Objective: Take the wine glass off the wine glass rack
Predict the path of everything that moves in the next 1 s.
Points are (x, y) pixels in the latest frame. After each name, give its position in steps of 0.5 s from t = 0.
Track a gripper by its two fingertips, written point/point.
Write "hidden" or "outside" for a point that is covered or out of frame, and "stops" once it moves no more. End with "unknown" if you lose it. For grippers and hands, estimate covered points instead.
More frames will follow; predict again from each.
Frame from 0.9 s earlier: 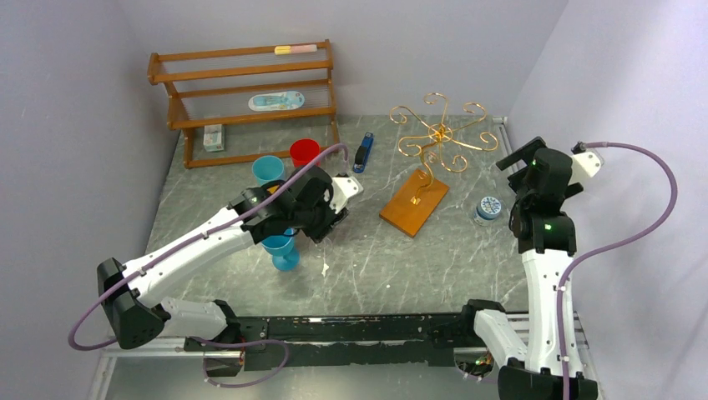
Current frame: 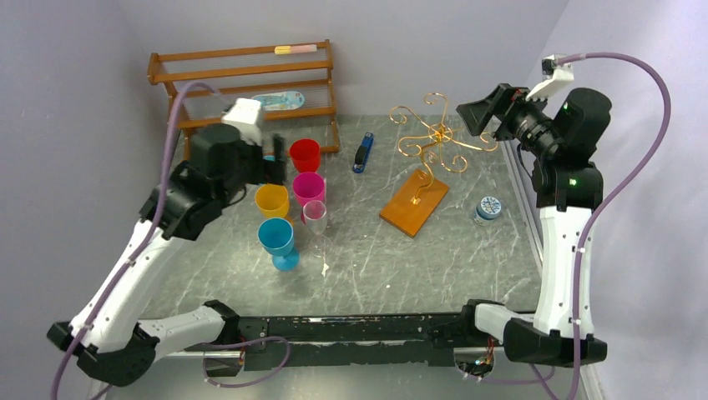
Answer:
robot's left gripper: (251, 153)/(290, 161) (228, 149)/(269, 145) (226, 148)/(266, 144)

